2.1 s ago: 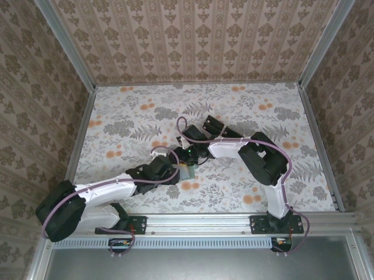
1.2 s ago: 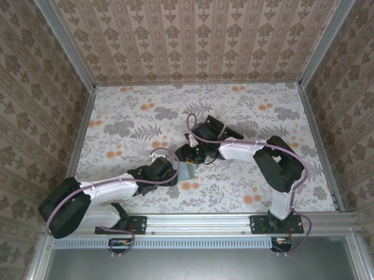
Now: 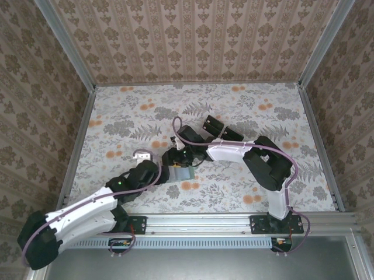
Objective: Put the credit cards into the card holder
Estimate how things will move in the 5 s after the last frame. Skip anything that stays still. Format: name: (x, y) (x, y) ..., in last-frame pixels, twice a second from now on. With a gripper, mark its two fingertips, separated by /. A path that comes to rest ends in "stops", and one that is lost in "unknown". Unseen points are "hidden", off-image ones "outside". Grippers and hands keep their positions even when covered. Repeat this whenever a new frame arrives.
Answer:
pink patterned credit card: hidden hidden hidden (226, 151) (226, 151) (226, 151) (226, 151) (222, 149) (206, 148) (175, 163) (178, 165)
robot's left gripper: (144, 169)/(164, 168) (138, 171)/(158, 167) (138, 172)/(157, 168) (139, 166)/(159, 162) (142, 167)/(161, 163) (142, 166)/(161, 162) (142, 166)/(162, 162) (142, 166)/(162, 162) (141, 167)/(161, 163) (138, 171)/(158, 168) (137, 172)/(157, 169)
robot's right gripper: (163, 164)/(171, 165) (159, 166)/(168, 167) (168, 150)/(177, 150) (216, 143)/(225, 139) (223, 147)/(232, 143) (225, 149)/(230, 146) (226, 149)/(228, 147) (225, 147)/(225, 147) (204, 145)/(204, 145) (178, 163)/(178, 163) (183, 168)/(183, 168)

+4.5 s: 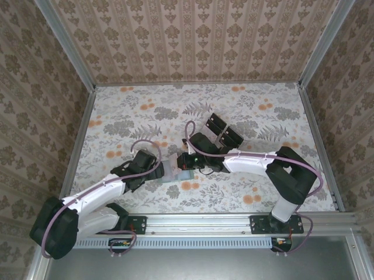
robot's right gripper: (178, 163)/(178, 163) (183, 168)/(183, 168) (184, 167)/(184, 167) (183, 166)/(184, 166) (181, 162)/(182, 162) (179, 161)/(179, 161) (179, 163)/(179, 163) (177, 165)/(177, 165) (177, 168)/(177, 168) stops

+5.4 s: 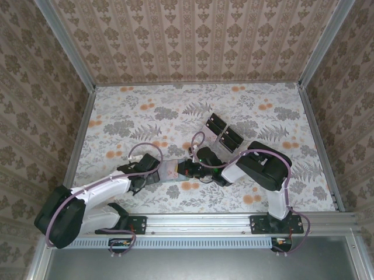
pink patterned credit card: (172, 170) (173, 171) (173, 170) (171, 170) (169, 170) (169, 170) (168, 170) (165, 170) (164, 170) (167, 169) (171, 169)
robot's right gripper: (175, 170)/(176, 170) (177, 171)/(177, 171) (177, 171)/(177, 171) (173, 170)/(173, 170) (170, 168)/(175, 170) (176, 164)/(180, 164) (178, 168)/(179, 168) (173, 168)/(174, 168) (169, 169)/(170, 168) (180, 169)/(183, 169) (181, 166)/(183, 166)

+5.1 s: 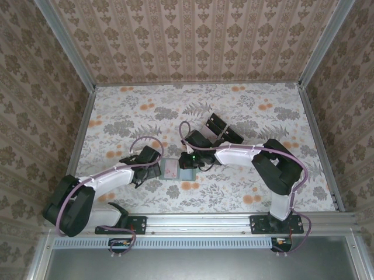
robot's left gripper: (133, 175)/(153, 169) (134, 175)/(153, 170) (134, 175)/(154, 170) (135, 171)/(155, 166) (137, 170)/(157, 165) (143, 169)/(163, 167) (151, 168)/(171, 168) (155, 168)/(175, 169) stops
robot's right gripper: (181, 165)/(182, 165) (178, 167)/(178, 167) (173, 166)/(174, 166) (175, 161)/(180, 160) (181, 163)/(187, 161) (178, 164)/(186, 162) (175, 161)/(183, 162) (174, 160)/(181, 162) (173, 160)/(181, 162) (176, 160)/(184, 162) (177, 162)/(186, 163)

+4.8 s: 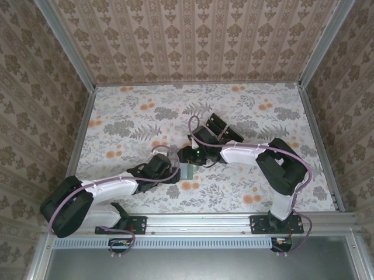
robot's left gripper: (156, 170)/(176, 171) (155, 170)/(175, 172) (155, 168)/(174, 170) (155, 168)/(174, 170) (154, 169)/(174, 171) (154, 171)/(173, 173) (153, 171)/(173, 172) (153, 171)/(173, 172) (153, 171)/(173, 172) (149, 165)/(168, 165) (141, 170)/(160, 167)
robot's right gripper: (178, 160)/(186, 161) (178, 164)/(186, 165) (179, 163)/(188, 163) (178, 164)/(187, 163) (173, 165)/(182, 165) (171, 165)/(179, 165) (174, 163)/(182, 164) (177, 165)/(186, 166) (174, 164)/(182, 165) (164, 160)/(172, 161) (159, 163)/(168, 164)

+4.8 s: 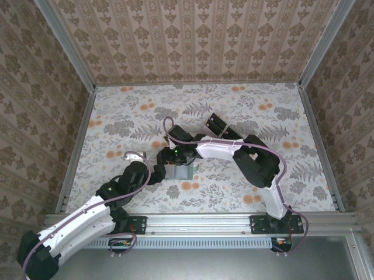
pale credit card: (209, 133) (208, 134) (208, 134) (207, 135) (207, 135) (207, 135) (207, 135) (207, 135) (204, 132) (197, 134) (181, 157)
robot's left gripper: (141, 168)/(161, 166) (140, 170)/(159, 167) (136, 169)/(156, 164) (139, 164)/(158, 160) (139, 164)/(158, 160) (140, 163)/(159, 159) (140, 162)/(159, 158) (140, 163)/(160, 159) (141, 163)/(160, 159) (140, 164)/(160, 159) (134, 160)/(154, 155)
robot's right gripper: (159, 162)/(168, 163) (160, 160)/(169, 160) (199, 130)/(209, 128) (209, 133)/(216, 129) (208, 134)/(216, 130) (209, 135)/(213, 132) (209, 135)/(212, 133) (208, 134)/(209, 134) (206, 133)/(206, 132) (200, 130)/(201, 130) (179, 157)/(180, 157)

